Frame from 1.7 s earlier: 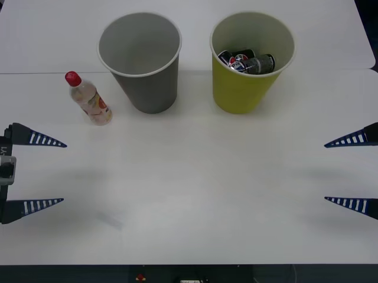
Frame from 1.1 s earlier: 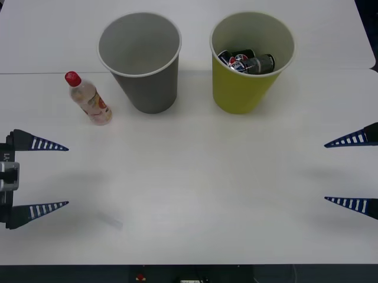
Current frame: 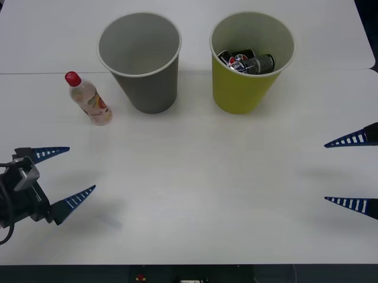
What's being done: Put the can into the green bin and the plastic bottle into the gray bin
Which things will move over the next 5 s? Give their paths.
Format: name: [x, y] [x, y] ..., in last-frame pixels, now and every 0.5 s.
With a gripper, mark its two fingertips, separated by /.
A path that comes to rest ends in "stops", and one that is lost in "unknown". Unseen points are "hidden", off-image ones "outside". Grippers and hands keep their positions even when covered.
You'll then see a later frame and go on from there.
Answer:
plastic bottle with red cap: [91, 101] [91, 101] [91, 101] [91, 101] [91, 101] [91, 101] [92, 99] [92, 96] [93, 96] [90, 102] [68, 114]
robot's left gripper: [92, 186]/[68, 152] [103, 178]/[69, 159] [100, 159]/[62, 155] [106, 142]/[71, 141] [109, 127]/[76, 127] [109, 112]/[77, 113] [112, 99]/[80, 100] [109, 96]/[88, 97] [106, 97]/[99, 97] [101, 108]/[94, 107] [83, 124]/[76, 121]

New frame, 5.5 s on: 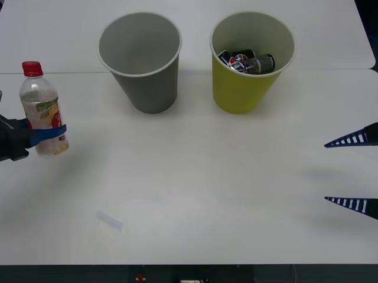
plastic bottle with red cap: [44, 113] [45, 96] [30, 63] [68, 25] [102, 13] [126, 16] [132, 43] [137, 69] [140, 82] stops
robot's left gripper: [60, 125]/[54, 122] [62, 110]/[55, 108] [45, 82]/[39, 79] [78, 44]/[72, 41] [113, 24]/[107, 21] [131, 25]/[124, 21] [146, 31]/[119, 14] [126, 43]/[105, 21] [91, 76]/[78, 44] [69, 123]/[62, 82] [53, 171]/[53, 126]

